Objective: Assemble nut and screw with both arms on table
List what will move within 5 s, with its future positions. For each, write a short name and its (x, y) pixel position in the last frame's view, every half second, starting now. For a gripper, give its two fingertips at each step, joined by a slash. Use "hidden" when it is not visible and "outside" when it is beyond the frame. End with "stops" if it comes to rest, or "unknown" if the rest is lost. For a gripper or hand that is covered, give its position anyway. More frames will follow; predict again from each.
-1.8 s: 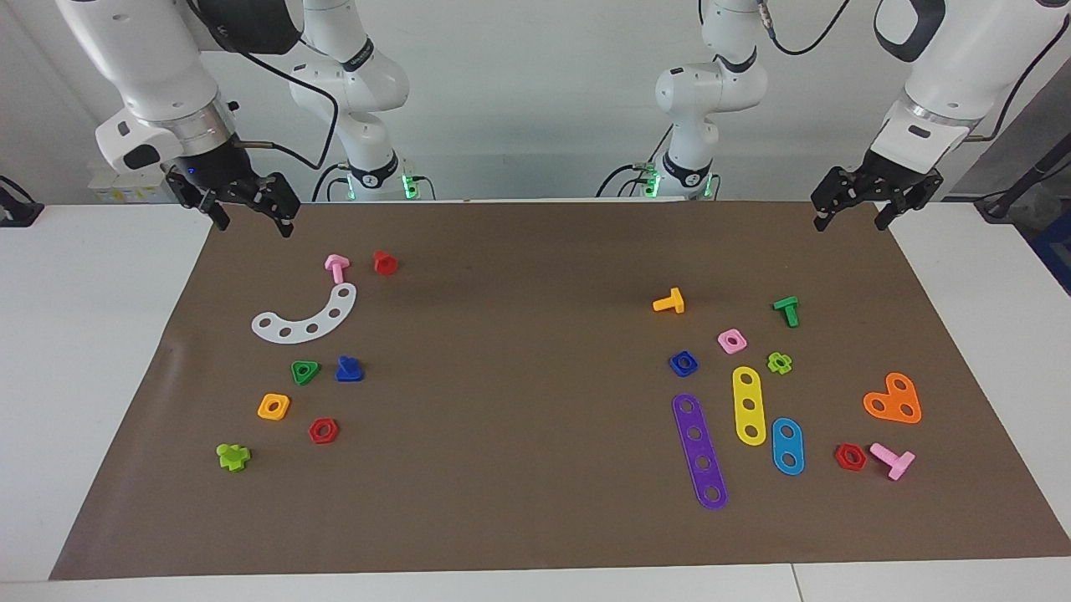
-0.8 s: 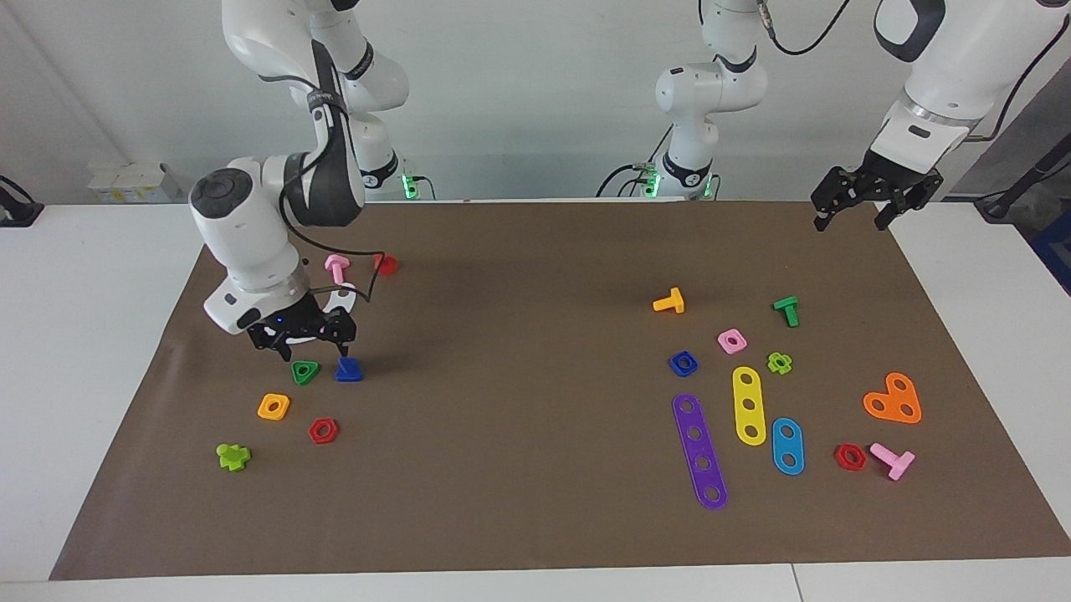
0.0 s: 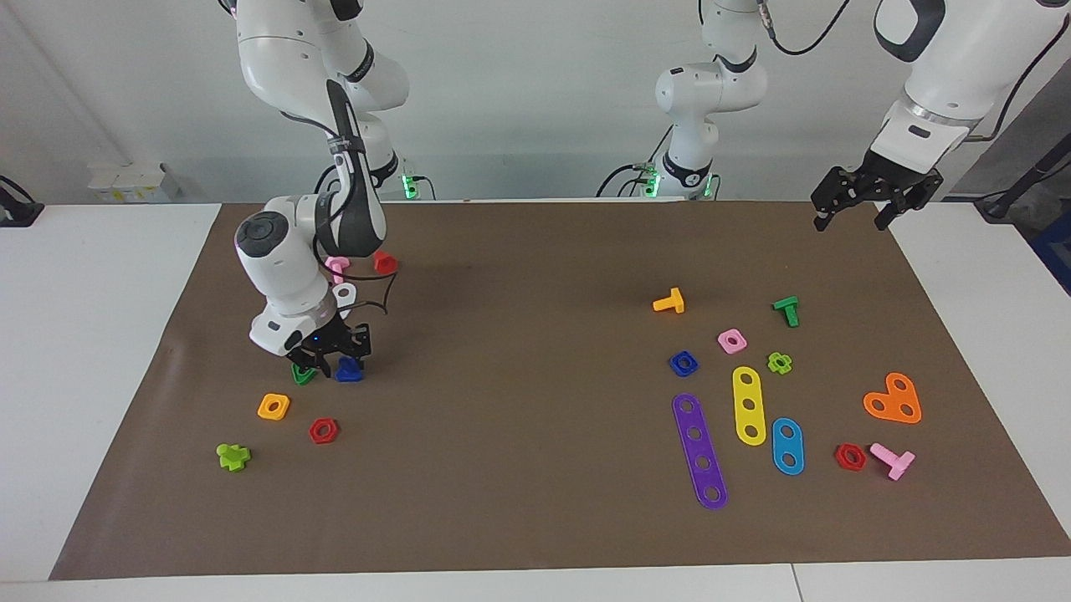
blue triangle-head screw: (348, 370) (348, 370) (347, 370) (382, 367) (496, 364) (556, 367) stops
robot's left gripper: (823, 225)/(880, 224) (823, 225)/(880, 224) (823, 225)/(880, 224) (823, 225)/(880, 224) (823, 225)/(880, 224) (823, 225)/(880, 224) (823, 225)/(880, 224) (821, 225)/(878, 224) (820, 225)/(876, 224) (810, 231)/(866, 230) (757, 265)/(809, 263)
robot's right gripper: (329, 374)/(359, 367) (336, 375)/(356, 370) (340, 374)/(349, 371) (379, 367)/(390, 365) (495, 364)/(505, 364) (552, 367)/(561, 368) (556, 373)/(566, 374) (534, 370)/(578, 373) (419, 342)/(472, 353) (302, 278)/(358, 287) (228, 250)/(284, 256)

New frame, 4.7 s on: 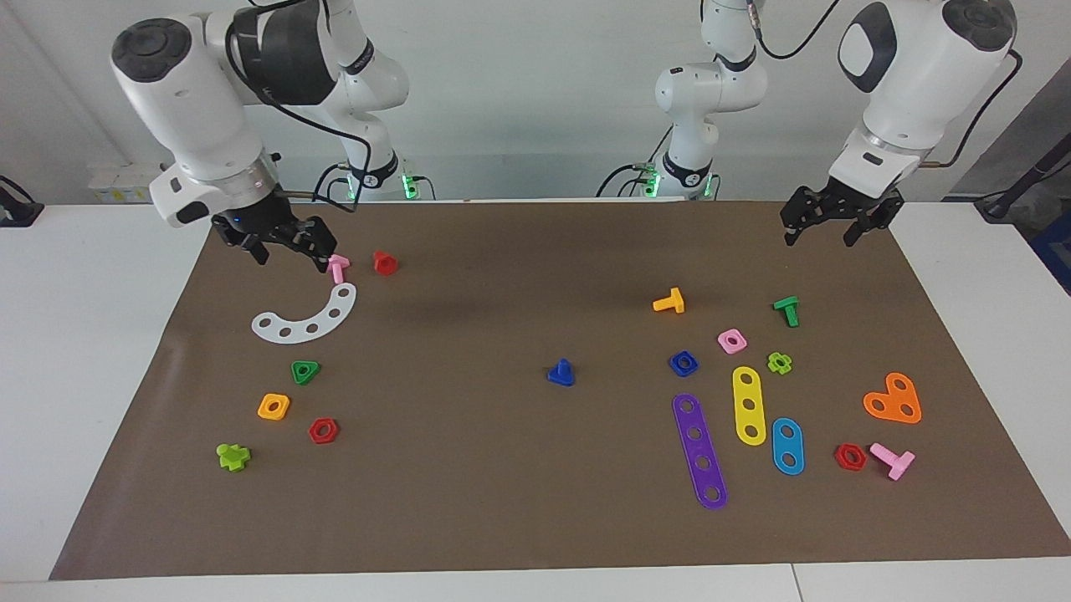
blue square nut: (683, 363) (683, 363) (683, 363) (683, 363) (683, 363) (683, 363) (683, 363) (676, 370) (652, 376) (611, 373) (578, 366)
robot's left gripper: (793, 240)/(848, 240) (734, 293)/(783, 288) (715, 344)/(749, 327) (672, 368)/(700, 350) (675, 373)/(701, 356) (674, 372)/(697, 358) (677, 369)/(693, 359) (678, 377)/(696, 367) (624, 379)/(645, 372) (579, 372)/(602, 369) (559, 365)/(582, 363)
robot's right gripper: (266, 260)/(323, 268) (216, 244)/(273, 250) (211, 230)/(271, 235) (208, 230)/(270, 233) (214, 228)/(275, 229) (214, 227)/(275, 229) (214, 228)/(276, 229) (215, 227)/(276, 229) (216, 225)/(276, 227) (224, 225)/(284, 226) (224, 225)/(285, 226)

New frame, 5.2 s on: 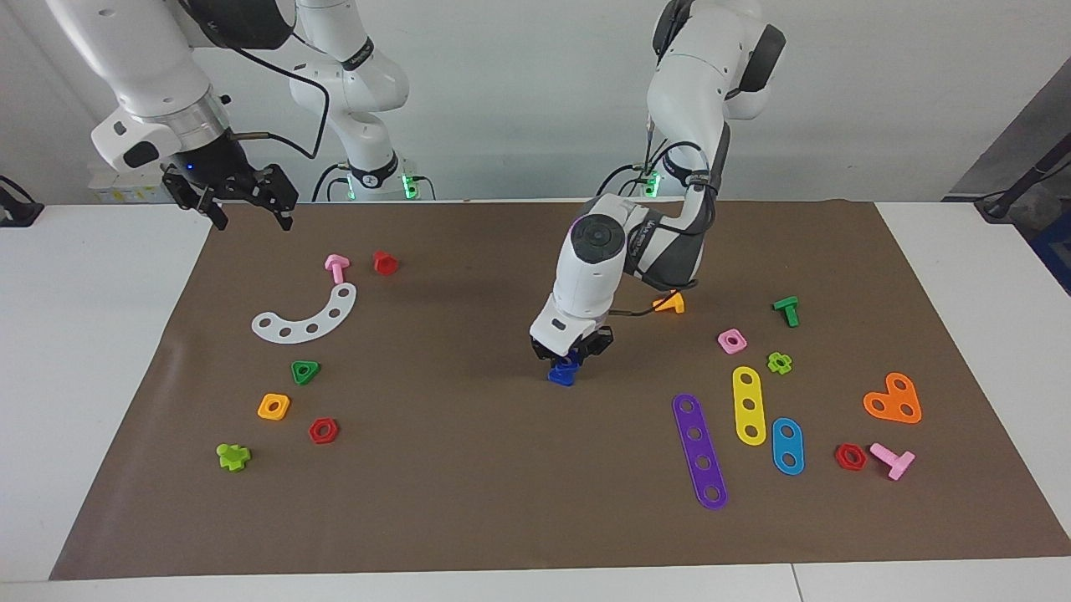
robot's left gripper: (554, 363)/(577, 361) (552, 363)/(576, 360) (552, 364)/(575, 361) (552, 364)/(575, 362) (549, 368)/(572, 366) (544, 369)/(582, 364) (611, 369)/(653, 362) (748, 317)/(795, 314) (796, 277)/(851, 275) (789, 245)/(844, 243) (791, 253)/(848, 251)

